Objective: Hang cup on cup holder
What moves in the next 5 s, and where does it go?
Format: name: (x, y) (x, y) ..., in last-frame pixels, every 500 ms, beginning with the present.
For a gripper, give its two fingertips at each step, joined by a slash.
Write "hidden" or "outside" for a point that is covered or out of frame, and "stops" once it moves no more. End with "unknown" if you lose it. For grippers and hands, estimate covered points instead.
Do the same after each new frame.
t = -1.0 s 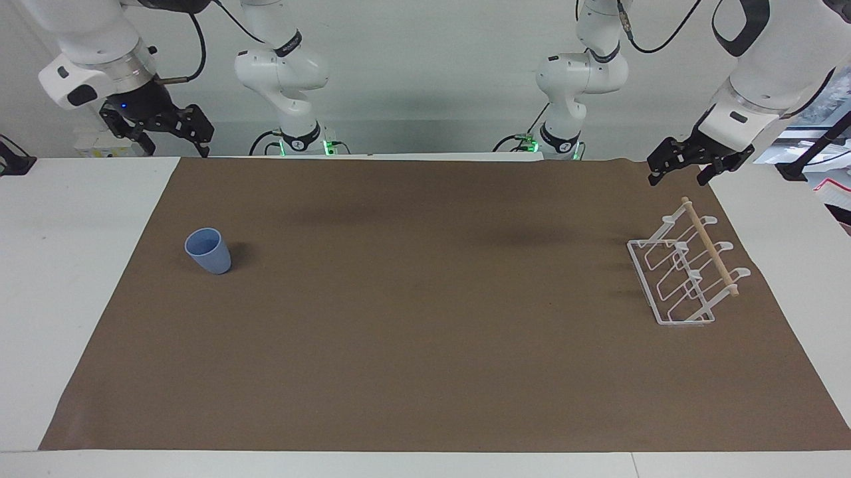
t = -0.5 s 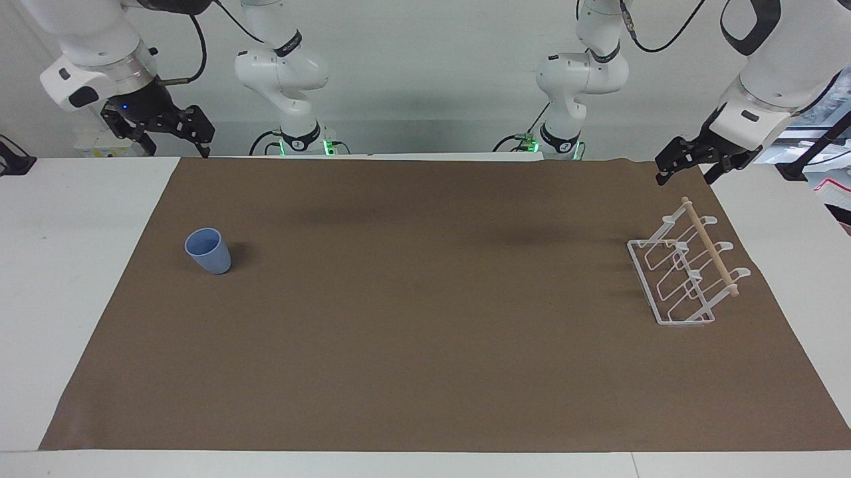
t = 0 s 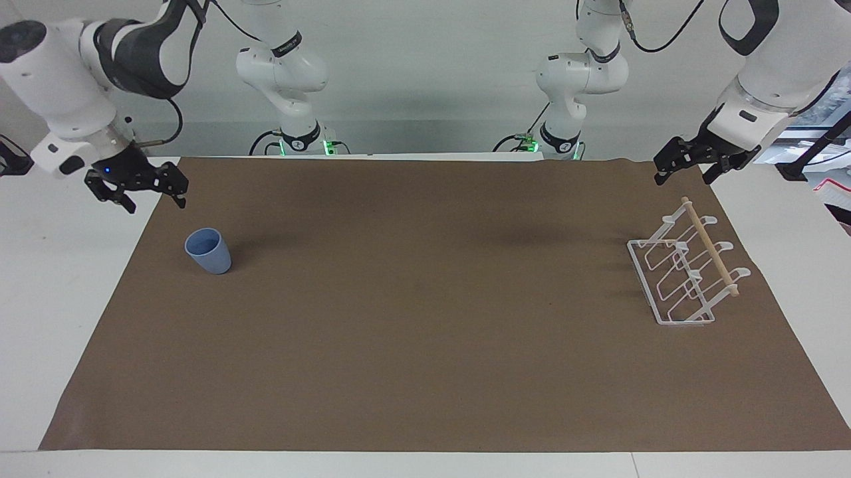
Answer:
blue cup: (209, 251) (209, 251) (209, 251) (214, 248) (253, 230) (333, 202) (395, 189) (438, 186) (452, 186) (450, 187) (501, 202)
robot's left gripper: (660, 180)/(705, 179) (658, 180)/(703, 179) (656, 180)/(701, 179) (651, 179)/(692, 170) (629, 180)/(658, 162) (583, 181)/(585, 148) (497, 193)/(494, 160) (471, 198)/(466, 163) (469, 205)/(462, 172) (465, 207)/(457, 181) (503, 218)/(496, 191)
robot's right gripper: (137, 212)/(182, 208) (158, 247)/(197, 239) (173, 255)/(203, 248) (197, 253)/(199, 253) (245, 236)/(246, 235) (325, 208)/(326, 206) (409, 199)/(410, 198) (446, 194)/(447, 192) (442, 196)/(443, 195) (439, 199)/(442, 196) (349, 241)/(374, 224)

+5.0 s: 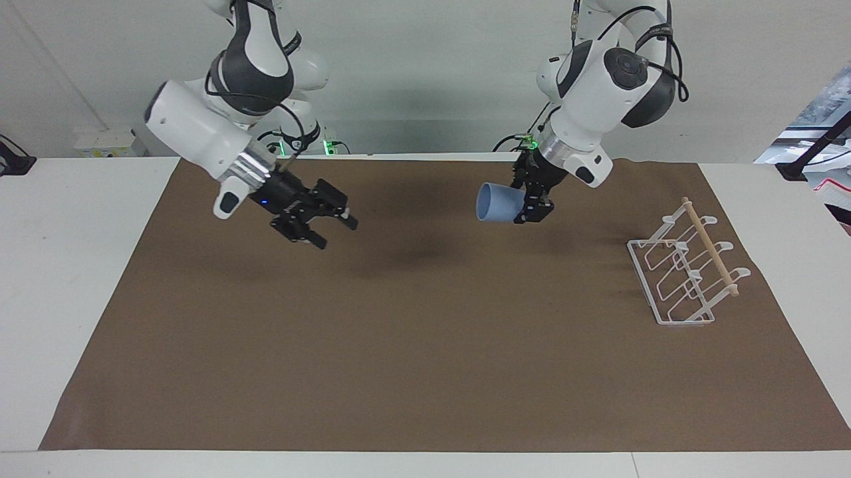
blue cup: (505, 203) (619, 214) (712, 216) (743, 240) (733, 265) (715, 267) (699, 269) (687, 281) (683, 286) stops
robot's left gripper: (510, 219)/(503, 193) (630, 232)/(626, 205) (730, 223)/(728, 190) (757, 259)/(751, 226) (749, 278)/(740, 247) (725, 279)/(716, 250) (709, 277)/(702, 249) (702, 291)/(694, 257) (697, 282)/(688, 244) (675, 256)/(682, 218) (661, 234)/(684, 201)
robot's right gripper: (336, 243)/(363, 226) (206, 217)/(252, 208) (146, 154)/(197, 152) stops

